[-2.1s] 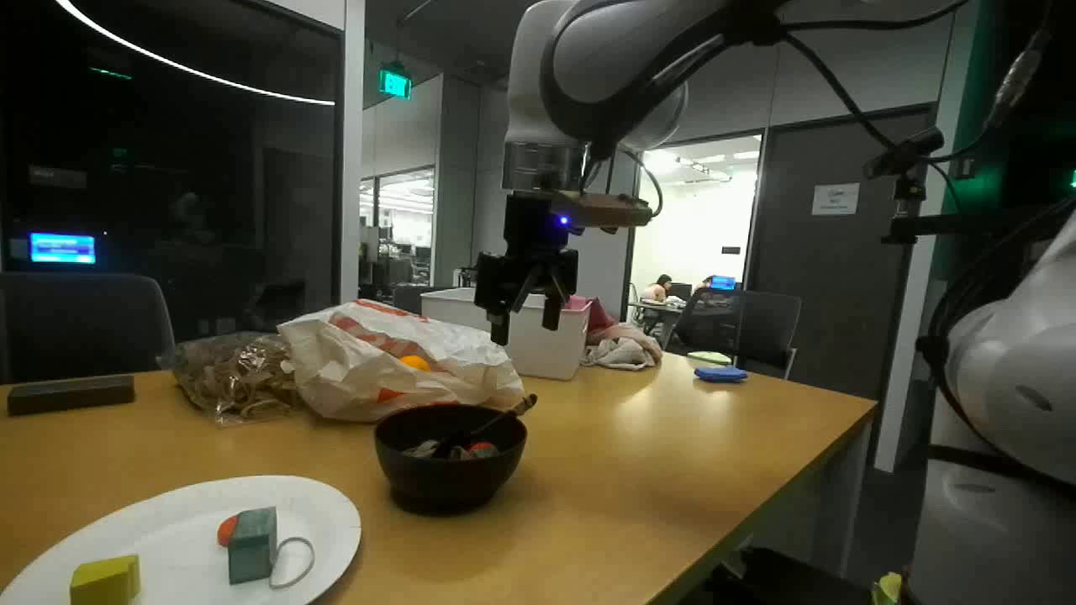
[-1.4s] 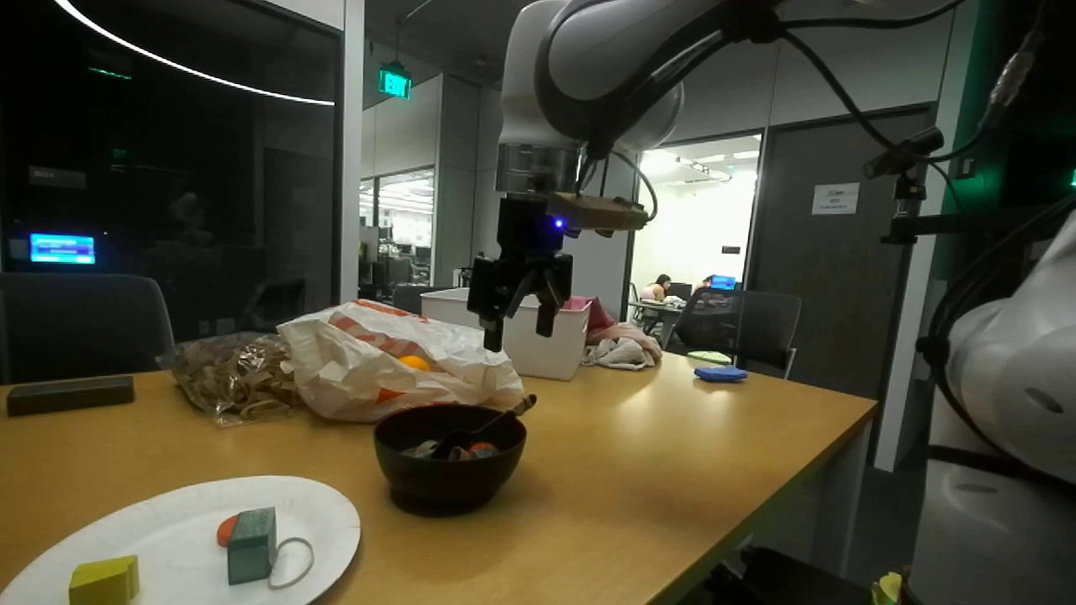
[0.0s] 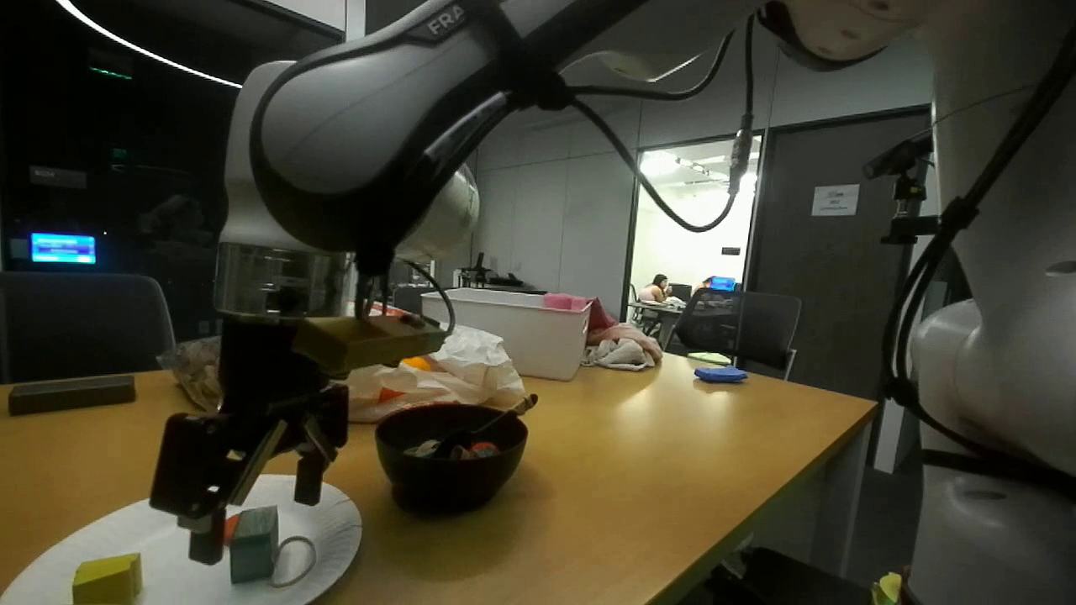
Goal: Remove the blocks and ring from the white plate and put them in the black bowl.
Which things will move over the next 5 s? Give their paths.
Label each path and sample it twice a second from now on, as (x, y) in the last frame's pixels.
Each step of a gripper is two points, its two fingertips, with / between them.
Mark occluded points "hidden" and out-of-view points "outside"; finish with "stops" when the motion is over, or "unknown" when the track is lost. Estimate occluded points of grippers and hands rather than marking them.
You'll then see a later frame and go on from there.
teal block: (254, 544) (252, 546) (248, 560) (249, 571) (249, 571) (265, 571) (271, 579) (270, 564) (304, 524) (370, 472) (435, 420)
yellow block: (106, 581) (97, 585) (61, 601) (59, 603) (59, 603) (52, 599) hidden hidden hidden hidden hidden
orange wooden ring: (235, 529) (228, 535) (199, 557) (192, 560) (192, 560) (185, 557) (163, 567) (150, 578) stops
thin silver ring: (293, 561) (288, 563) (276, 577) (286, 583) (286, 583) (286, 583) (289, 589) (290, 581) (323, 543) (388, 486) (452, 429)
white paper plate: (182, 561) (177, 565) (157, 577) (155, 578) (155, 578) (151, 572) (141, 579) (135, 587) stops
gripper: (308, 501)/(218, 555) (276, 526)/(199, 572) (234, 560)/(209, 579) (251, 517)/(224, 542) (290, 517)/(203, 584) (317, 564)/outside (311, 557)/outside (293, 572)/(262, 600) (281, 483)/(253, 508) (366, 353)/(344, 366) (453, 400)/(434, 411)

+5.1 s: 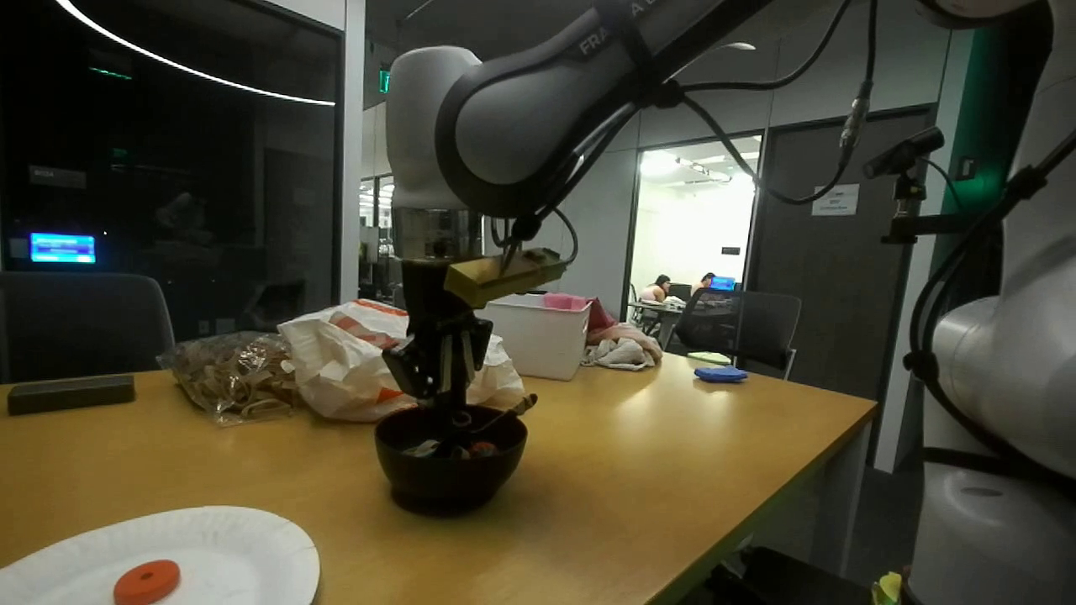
teal block: (444, 413) (416, 436) stops
orange wooden ring: (146, 581) (146, 581) (147, 581) (149, 581) (150, 581) (152, 580) (161, 580) (171, 581) stops
thin silver ring: (461, 422) (467, 449) stops
gripper: (457, 408)/(436, 420) (458, 401)/(408, 432) (372, 445)/(292, 499) (278, 535)/outside (179, 583)/outside (73, 588)/outside (111, 595)/outside outside (54, 574)/outside (209, 383)/(175, 398) (374, 329)/(353, 336)

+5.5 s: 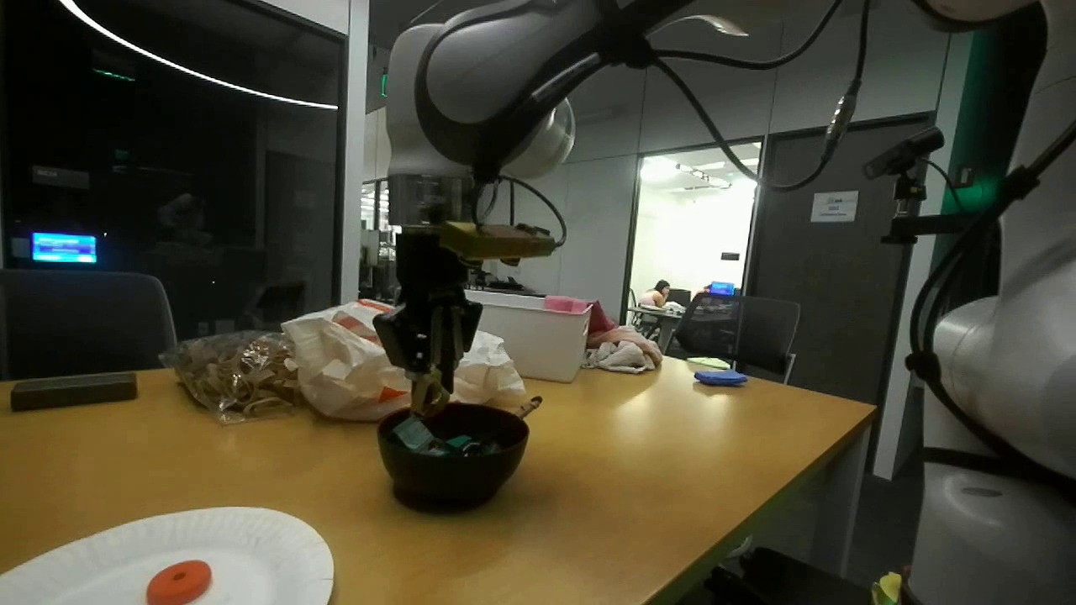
yellow block: (432, 398) (444, 431) (444, 447) stops
orange wooden ring: (178, 583) (178, 583) (178, 583) (179, 583) (180, 583) (177, 584) (169, 585) (168, 570) (230, 439) (332, 348) (407, 378)
gripper: (444, 391)/(425, 399) (462, 395)/(422, 414) (424, 402)/(361, 431) (361, 468)/(287, 532) (272, 506)/(174, 587) (237, 549)/outside (208, 568)/outside (194, 566)/outside (237, 430)/(199, 453) (361, 330)/(333, 341) (436, 385)/(411, 397)

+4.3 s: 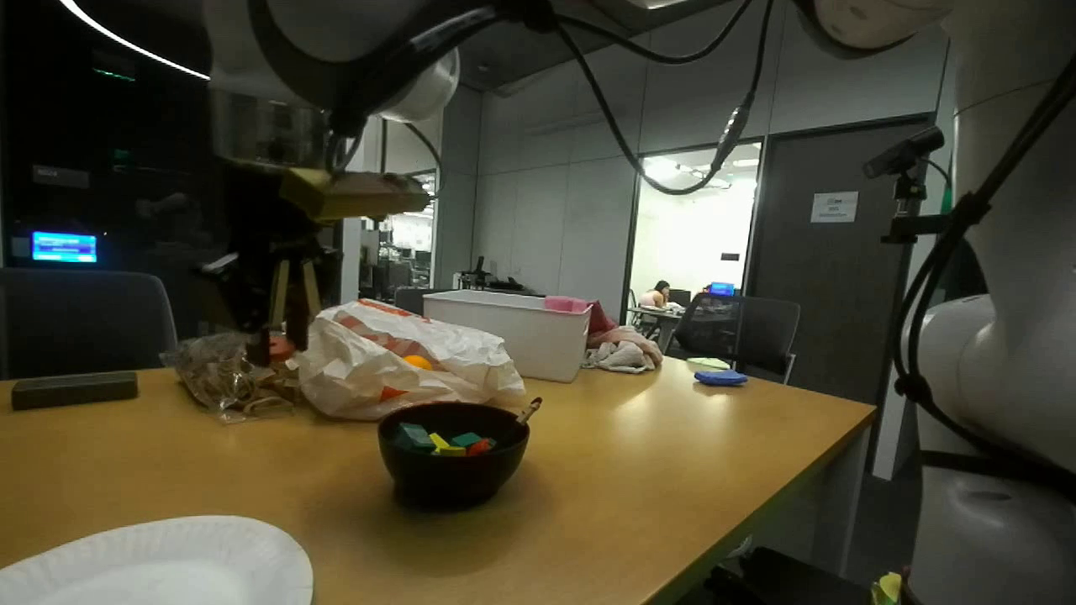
orange wooden ring: (276, 348) (391, 352) (425, 409) (437, 438) stops
gripper: (295, 349)/(263, 363) (411, 355)/(384, 365) (452, 414)/(429, 428) (456, 414)/(409, 438) (442, 391)/(381, 420) (442, 382)/(376, 405) (480, 347)/(416, 352) (543, 357)/(485, 365) (554, 385)/(499, 390) (563, 400)/(514, 404) (561, 410)/(517, 413)

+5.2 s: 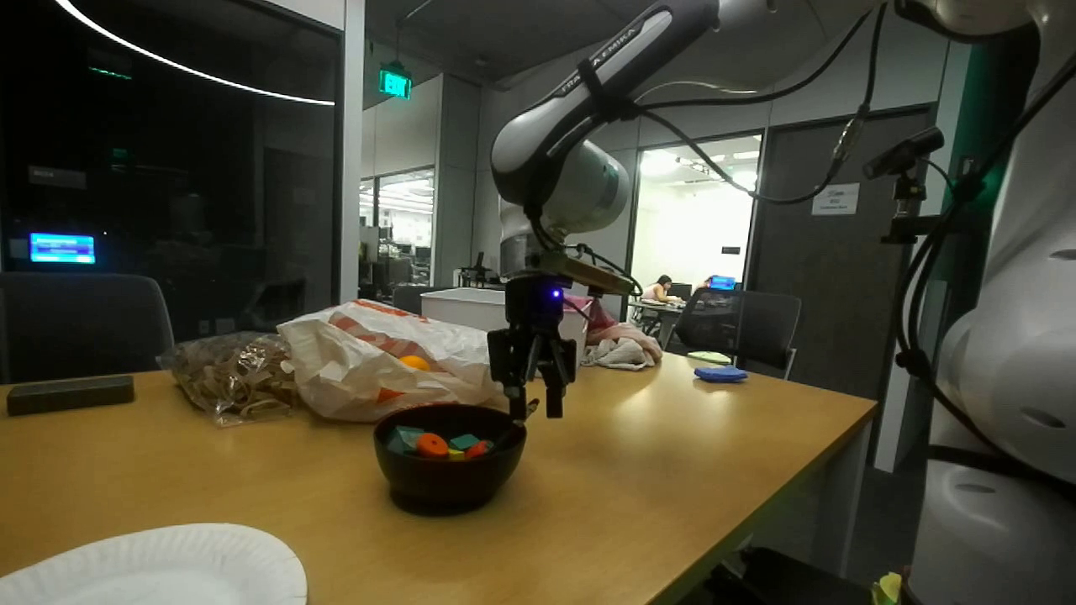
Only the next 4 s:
black spoon: (496, 439) (501, 443) (496, 440) (481, 411) (473, 358) (502, 331) (532, 350) (545, 392) (558, 433)
gripper: (557, 417)/(523, 420) (539, 421)/(529, 422) (530, 415)/(524, 415) (510, 376)/(504, 375) (500, 327)/(494, 326) (521, 296)/(515, 295) (560, 332)/(555, 334) (567, 377)/(566, 381) (565, 378)/(569, 397)

